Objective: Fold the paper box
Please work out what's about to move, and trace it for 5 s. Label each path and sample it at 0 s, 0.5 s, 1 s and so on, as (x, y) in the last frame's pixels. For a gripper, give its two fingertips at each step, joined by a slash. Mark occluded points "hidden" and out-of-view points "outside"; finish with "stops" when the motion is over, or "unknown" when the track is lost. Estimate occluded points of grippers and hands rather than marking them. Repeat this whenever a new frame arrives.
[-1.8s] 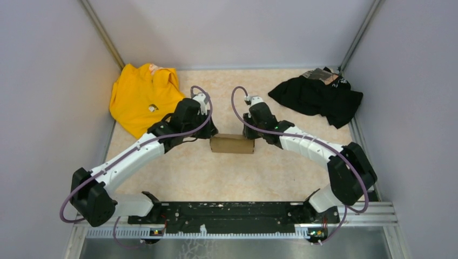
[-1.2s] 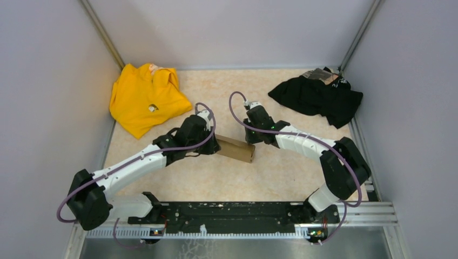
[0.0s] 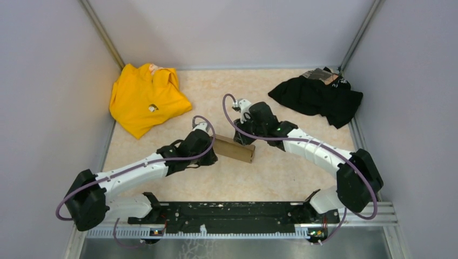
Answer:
brown cardboard box: (234, 149) (235, 149) (240, 146) (241, 145) (239, 145) (240, 145) (240, 144) (244, 144) stops
robot's left gripper: (216, 158)/(217, 158) (216, 153)/(216, 153) (223, 143)/(223, 143) (226, 136)/(227, 136) (218, 142)/(219, 142) (228, 135)/(228, 135) (227, 139)/(227, 139) (230, 140)/(230, 140) (229, 139)/(229, 139) (234, 136)/(234, 136) (235, 139)/(235, 139)
robot's right gripper: (234, 139)/(236, 137) (228, 145)/(230, 143) (231, 144)/(233, 143) (244, 135)/(255, 130) (242, 141)/(259, 135) (259, 135)/(260, 135) (259, 139)/(261, 139) (257, 141)/(257, 141) (268, 140)/(270, 140) (261, 133)/(262, 132) (257, 137)/(258, 136)

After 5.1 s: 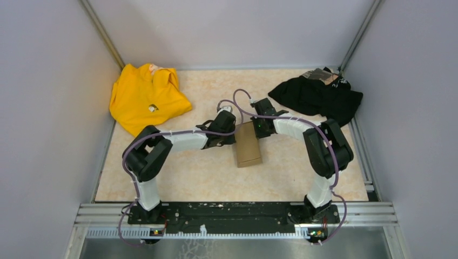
robot's left gripper: (235, 139)/(235, 139) (234, 133)/(234, 133) (228, 139)/(228, 139) (234, 133)/(234, 133) (233, 135)/(233, 135) (227, 132)/(227, 132) (231, 153)/(231, 153) (237, 157)/(237, 157) (236, 157)/(236, 157) (230, 150)/(232, 150) (220, 133)/(220, 133)
robot's right gripper: (257, 137)/(258, 137) (267, 138)/(268, 138) (268, 137)/(269, 137) (258, 138)/(258, 138) (256, 137)/(256, 137) (267, 140)/(268, 140) (268, 147)/(269, 147) (258, 153)/(259, 153) (257, 154)/(257, 154) (258, 152)/(260, 152) (254, 132)/(254, 132)

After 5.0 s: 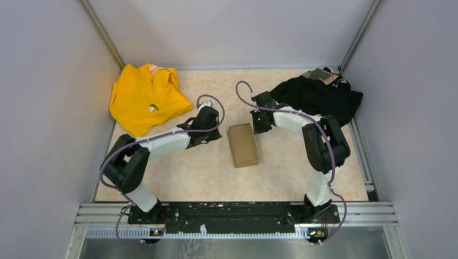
robot's left gripper: (219, 134)/(219, 134) (228, 133)/(228, 133) (230, 131)/(230, 131) (227, 135)/(227, 135) (213, 120)/(215, 120) (233, 104)/(235, 104) (236, 118)/(237, 118) (225, 132)/(226, 131) (215, 142)/(217, 141) (208, 142)/(215, 141) (207, 136)/(215, 135)
robot's right gripper: (255, 133)/(255, 133) (252, 133)/(253, 133) (251, 134)/(251, 134) (250, 134)/(251, 133) (265, 142)/(268, 142) (258, 161)/(260, 160) (248, 169)/(251, 168) (256, 161)/(258, 161) (259, 149)/(269, 149) (258, 134)/(274, 128) (253, 138)/(268, 130)

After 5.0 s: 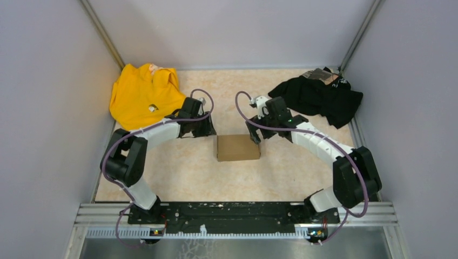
brown cardboard box: (238, 147) (238, 147) (238, 147) (239, 152) (240, 157) (240, 160) (240, 160) (239, 161) (235, 163) (231, 165) (229, 167)
robot's left gripper: (208, 134)/(215, 133) (207, 143)/(212, 142) (219, 166)/(219, 166) (215, 157)/(215, 157) (217, 149)/(217, 149) (209, 141)/(210, 140) (213, 161)/(213, 161) (217, 160)/(217, 160) (218, 152)/(218, 152) (219, 149)/(219, 149) (214, 152)/(214, 152)
robot's right gripper: (251, 138)/(266, 128) (242, 141)/(249, 125) (233, 108)/(236, 106) (239, 133)/(243, 131) (247, 149)/(251, 147) (249, 146)/(253, 144) (241, 141)/(244, 140) (239, 142)/(242, 142) (240, 154)/(243, 153) (240, 156)/(244, 155) (243, 150)/(246, 150)

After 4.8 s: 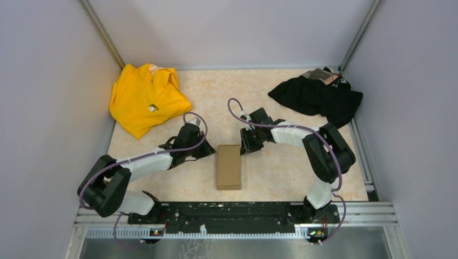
brown cardboard box: (229, 167) (229, 167) (227, 165) (232, 166) (233, 166) (234, 166) (236, 161) (240, 151) stops
robot's left gripper: (215, 151)/(215, 151) (213, 153)/(213, 153) (220, 146)/(220, 146) (209, 154)/(209, 154) (215, 180)/(215, 180) (230, 185)/(230, 185) (237, 177)/(237, 177) (241, 165)/(247, 165) (202, 116)/(220, 115) (160, 131)/(179, 127) (162, 129)/(181, 129)
robot's right gripper: (242, 153)/(245, 153) (243, 149)/(247, 149) (242, 149)/(246, 148) (254, 151)/(259, 151) (254, 171)/(258, 171) (246, 168)/(251, 167) (266, 159)/(275, 159) (270, 151)/(285, 152) (262, 112)/(283, 110) (300, 123)/(321, 129) (302, 128)/(323, 133)

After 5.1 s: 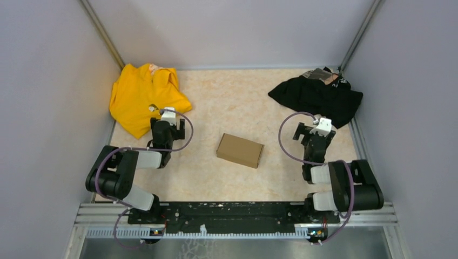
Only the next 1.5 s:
robot's right gripper: (302, 126)/(322, 131) (297, 125)/(318, 127) (295, 121)/(316, 122) (295, 122)/(316, 124)

